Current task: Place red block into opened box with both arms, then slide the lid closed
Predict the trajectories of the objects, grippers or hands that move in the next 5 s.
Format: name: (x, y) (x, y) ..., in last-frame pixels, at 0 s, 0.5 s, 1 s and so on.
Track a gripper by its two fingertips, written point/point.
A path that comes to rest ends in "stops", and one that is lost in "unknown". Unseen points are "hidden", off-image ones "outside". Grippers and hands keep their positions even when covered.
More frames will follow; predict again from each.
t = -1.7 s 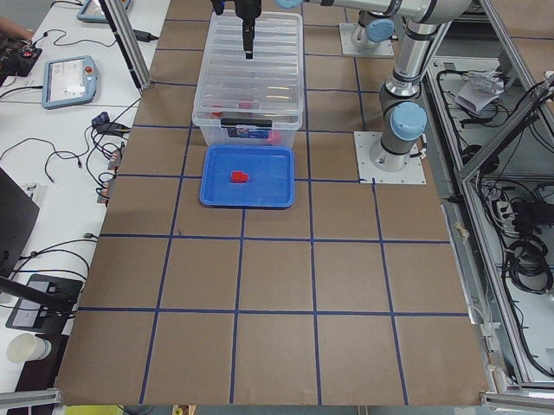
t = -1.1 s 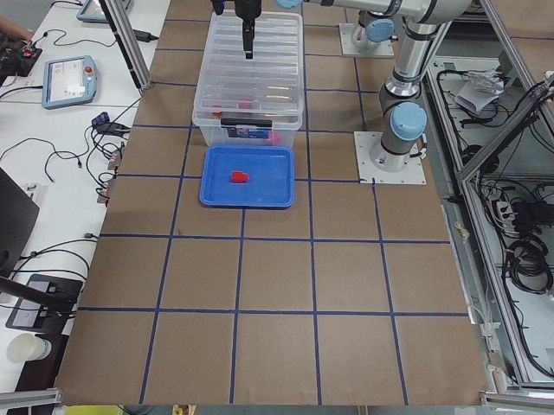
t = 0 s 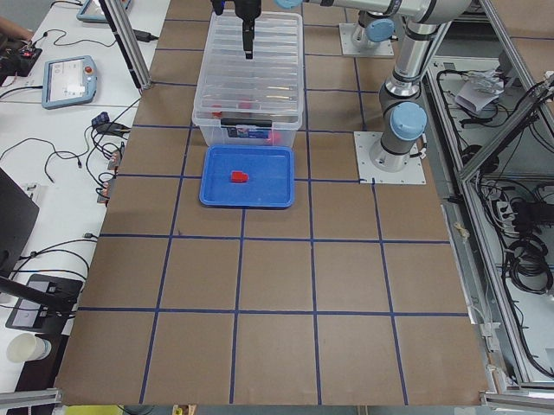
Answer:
clear ribbed plastic lid: (251, 63) (251, 63) (251, 61) (252, 57) (252, 53) (253, 43) (254, 34) stops
black two-finger gripper: (249, 59)/(249, 54) (249, 59)/(249, 54) (250, 59)/(250, 54) (251, 62)/(251, 57) (252, 64)/(252, 59) (240, 88)/(240, 83) (232, 129)/(232, 123) (227, 160)/(229, 153) (226, 178)/(228, 172) (229, 179)/(230, 173) (231, 180)/(232, 175)

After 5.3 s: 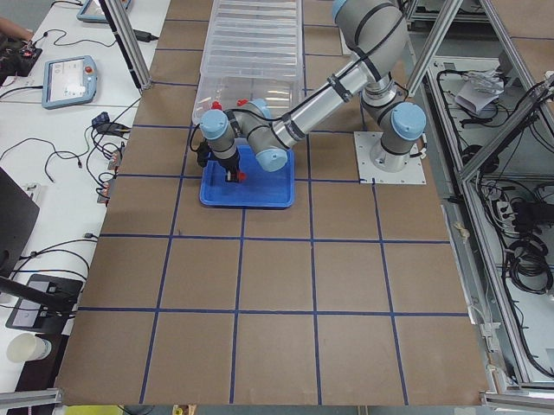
red block: (237, 176) (239, 142) (240, 108) (242, 93) (244, 105) hidden hidden hidden hidden hidden hidden
black two-finger gripper: (233, 181)/(234, 176) (234, 146)/(235, 142) (236, 112)/(236, 108) (237, 98)/(238, 93) (240, 110)/(240, 105) (240, 117)/(240, 112) (238, 123)/(239, 117) (235, 93)/(236, 87) (235, 70)/(235, 65) (241, 66)/(242, 61) (247, 61)/(248, 56)

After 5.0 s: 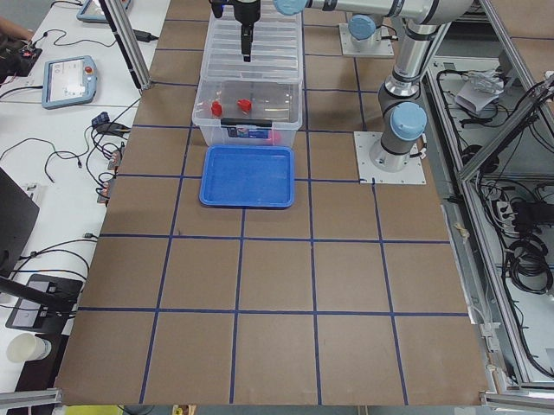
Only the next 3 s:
clear ribbed plastic lid: (255, 33) (253, 42) (252, 51) (251, 60) (251, 64) stops

